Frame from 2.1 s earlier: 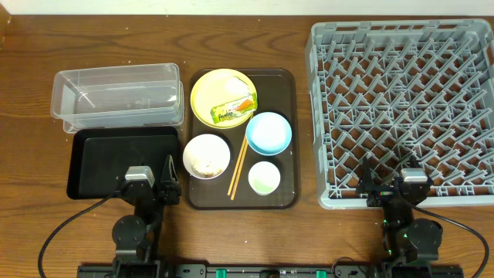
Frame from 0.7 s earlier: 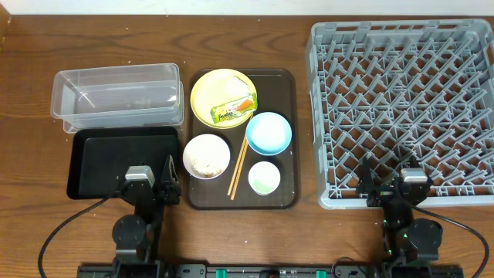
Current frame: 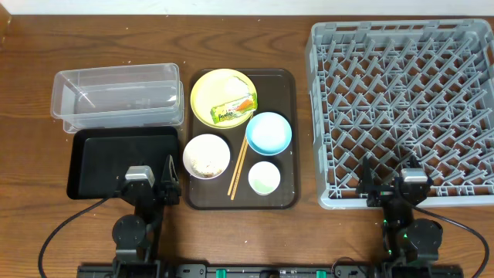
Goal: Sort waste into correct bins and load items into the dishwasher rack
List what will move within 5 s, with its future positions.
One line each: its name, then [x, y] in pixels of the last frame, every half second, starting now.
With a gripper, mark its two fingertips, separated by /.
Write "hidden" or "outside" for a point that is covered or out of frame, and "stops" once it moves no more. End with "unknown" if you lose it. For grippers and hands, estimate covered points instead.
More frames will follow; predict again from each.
robot's left gripper: [146, 159]/[170, 158] [148, 162]/[171, 160] [149, 161]/[173, 158] [157, 155]/[181, 150] [167, 119]/[190, 117] [205, 88]/[226, 96] [218, 102]/[236, 111] [220, 110]/[231, 115] [220, 107]/[230, 112] [215, 101]/[234, 115] [218, 108]/[232, 125]
robot's right gripper: [366, 157]/[409, 157] [364, 158]/[407, 159] [370, 145]/[415, 146] [367, 140]/[410, 142] [365, 142]/[407, 143] [365, 142]/[407, 143] [365, 142]/[407, 143] [365, 143]/[407, 145] stops

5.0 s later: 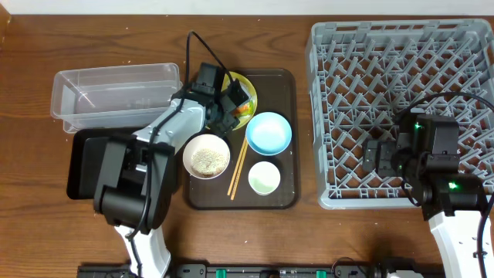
green and orange snack wrapper: [232, 110] hidden hidden hidden hidden [144, 99] stops
robot's left gripper: [217, 108]/[232, 125] [224, 115]/[226, 118] [223, 101]/[224, 102] [174, 73]/[174, 73] [126, 79]/[127, 79] [123, 86]/[134, 75] [158, 68]/[176, 63] [212, 78]/[233, 79] [222, 84]/[242, 84] stops

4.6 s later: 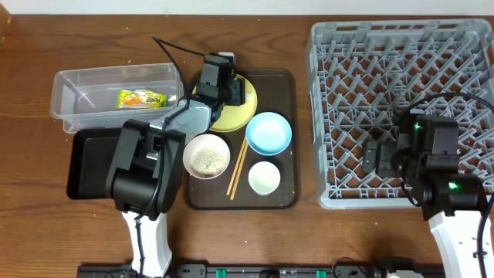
white bowl: [206, 156] [206, 156] [206, 156] [206, 156] [206, 156] [206, 156] [206, 156] [205, 157] [204, 158] [189, 154] [166, 148]
leftover rice: [208, 161] [208, 161] [208, 161] [208, 161] [208, 161] [208, 161] [208, 161] [207, 162] [206, 163] [190, 159] [165, 154]
robot's left gripper: [222, 84]/[243, 84] [223, 84]/[243, 84] [231, 88]/[233, 88] [223, 91]/[224, 91] [159, 80]/[161, 80] [144, 93]/[159, 88] [197, 136]/[213, 134] [221, 156]/[235, 156] [227, 163]/[228, 163] [217, 149]/[218, 149] [178, 137]/[178, 137]

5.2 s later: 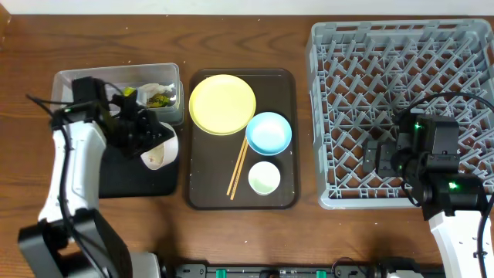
white bowl: [157, 146] [151, 138] [144, 130] [142, 130] [140, 129] [138, 129] [168, 138] [198, 147] [209, 156] [213, 161] [214, 161]
leftover rice: [155, 153] [152, 156] [148, 159] stops
robot's left gripper: [172, 135]/[173, 134] [159, 126]/[159, 125] [136, 118]/[136, 118] [133, 121]/[133, 120] [133, 121]/[133, 121] [131, 118]/[131, 117] [150, 121]/[150, 121] [215, 145]/[215, 145] [235, 163]/[238, 163] [228, 158]/[242, 160] [236, 153]/[252, 156]

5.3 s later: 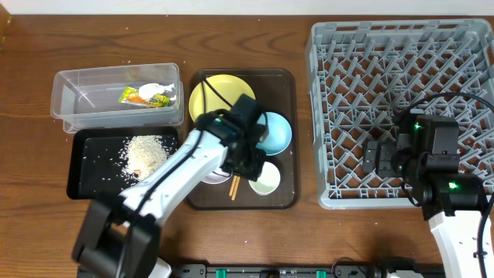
white cup: [264, 178] [262, 145] [259, 112] [275, 116] [283, 121] [285, 124] [286, 123] [303, 109] [369, 103] [414, 119] [414, 144]
robot's left gripper: [247, 171]/[260, 175] [251, 173]/[252, 174] [242, 108]/[242, 108] [268, 121]/[268, 121] [277, 127]/[277, 127] [277, 127]/[277, 127] [272, 129]/[277, 124] [228, 134]/[240, 130] [196, 135]/[213, 131] stops
robot's right gripper: [364, 147]/[407, 148] [364, 147]/[407, 149] [341, 129]/[377, 126] [294, 142]/[311, 127] [283, 139]/[291, 115] [284, 136]/[289, 119] [286, 137]/[292, 124] [301, 120]/[313, 111] [356, 104]/[379, 104] [418, 125]/[442, 133] [405, 141]/[427, 148]

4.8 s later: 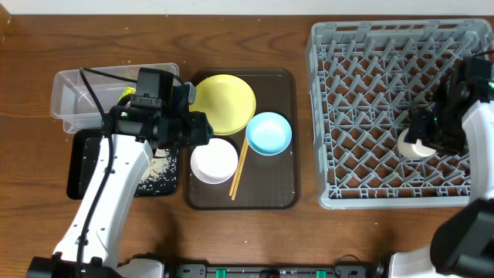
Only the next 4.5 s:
light blue bowl: [269, 134] [269, 134] [269, 134] [269, 134] [269, 134] [269, 134] [269, 133] [275, 116] [304, 79] [350, 46]
robot's left gripper: [194, 135]/[212, 132] [194, 135]/[212, 132] [194, 135]/[212, 132] [193, 136]/[211, 133] [172, 146]/[192, 140] stops
robot's right gripper: [409, 140]/[432, 147] [396, 141]/[431, 154] [396, 125]/[436, 139] [339, 105]/[372, 108] [285, 111]/[305, 105] [281, 125]/[292, 122] [289, 127]/[290, 127] [290, 125]/[290, 125] [340, 59]/[340, 59] [393, 23]/[393, 23]

